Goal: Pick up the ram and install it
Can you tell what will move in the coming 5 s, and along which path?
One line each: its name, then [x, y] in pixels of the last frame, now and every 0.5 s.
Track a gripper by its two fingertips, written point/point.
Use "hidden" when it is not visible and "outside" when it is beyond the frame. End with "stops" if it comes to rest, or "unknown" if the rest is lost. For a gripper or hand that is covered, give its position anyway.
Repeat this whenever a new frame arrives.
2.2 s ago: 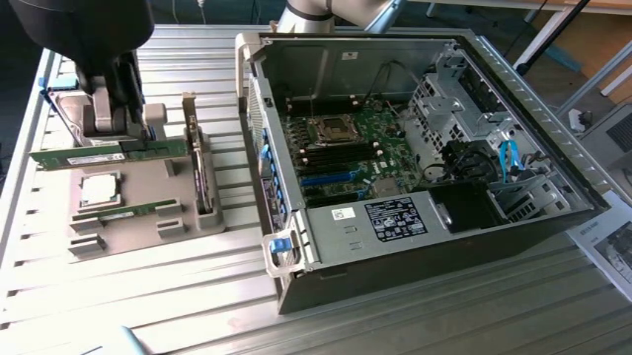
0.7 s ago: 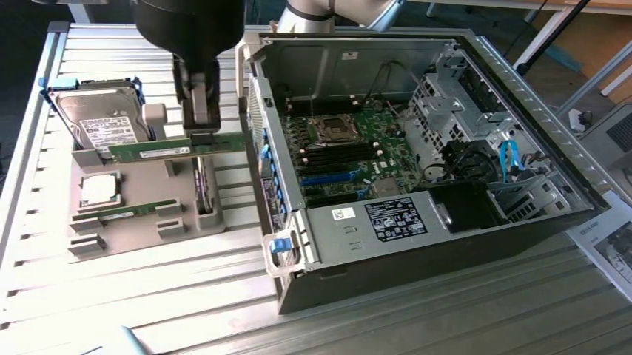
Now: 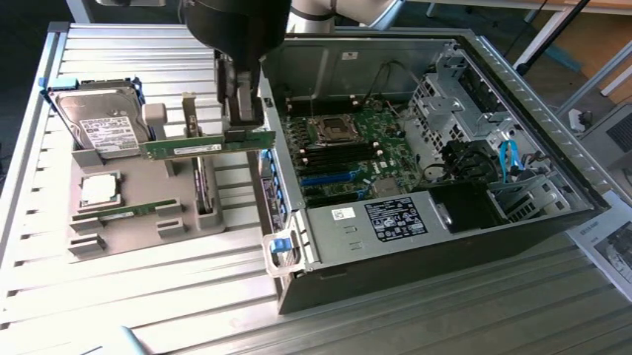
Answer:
green RAM stick: [210, 145] [233, 143] [253, 141] [274, 139] [294, 137] [311, 135] [330, 134] [348, 132] [366, 130] [383, 129] [392, 128]
black two-finger gripper: [235, 142]/[235, 136] [257, 140]/[257, 134] [276, 138]/[276, 132] [296, 136]/[296, 131] [316, 134]/[316, 129] [332, 133]/[332, 128] [351, 131]/[350, 126] [370, 129]/[369, 124] [388, 127]/[387, 122] [405, 125]/[404, 120] [413, 124]/[412, 119]

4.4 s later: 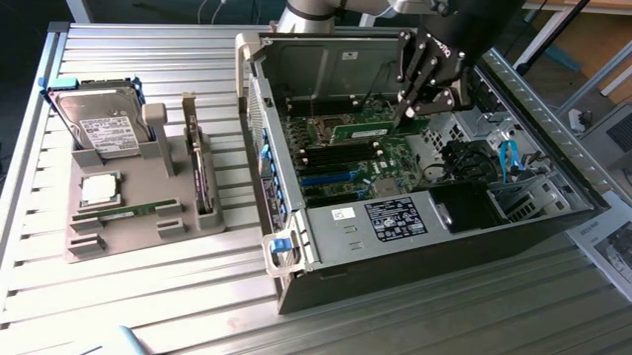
green RAM stick: [381, 129] [390, 128] [396, 127] [395, 126] [392, 122] [386, 111] [379, 100] [374, 90] [374, 90] [372, 92] [370, 98]
black two-finger gripper: [403, 125]/[402, 120] [412, 124]/[411, 119] [417, 123]/[416, 118] [416, 122]/[415, 117] [413, 118]/[412, 113] [407, 108]/[406, 104] [401, 96]/[400, 92] [395, 86]/[394, 82] [394, 86]/[393, 82] [393, 89]/[392, 85] [391, 94]/[390, 90]

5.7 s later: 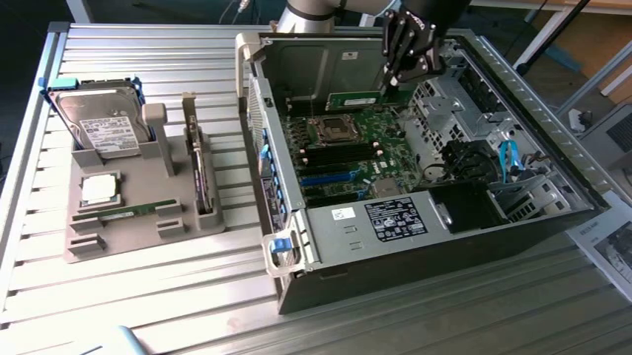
green RAM stick: [368, 99] [367, 96] [366, 94] [364, 92] [364, 92] [364, 92] [363, 96] [361, 99] [360, 102] [359, 106] [357, 111]
black two-finger gripper: [389, 96]/[388, 92] [387, 93]/[386, 89] [385, 91]/[384, 87] [383, 89]/[382, 85] [383, 89]/[382, 85] [383, 89]/[382, 85] [381, 93]/[380, 89] [380, 96]/[379, 92] [378, 100]/[377, 96] [377, 103]/[376, 99] [375, 108]/[374, 104]

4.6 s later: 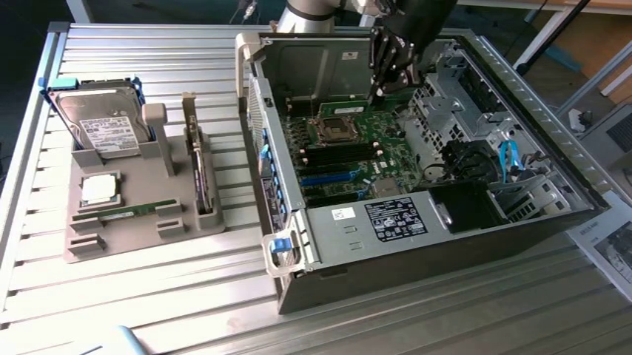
green RAM stick: [358, 106] [357, 112] [356, 117] [354, 123] [352, 128] [352, 129] [350, 133] [349, 137] stops
black two-finger gripper: [376, 104]/[375, 100] [374, 109]/[373, 105] [372, 114]/[371, 110] [370, 120]/[369, 116] [368, 125]/[367, 121] [367, 126]/[366, 122] [366, 130]/[365, 126] [364, 134]/[363, 130] stops

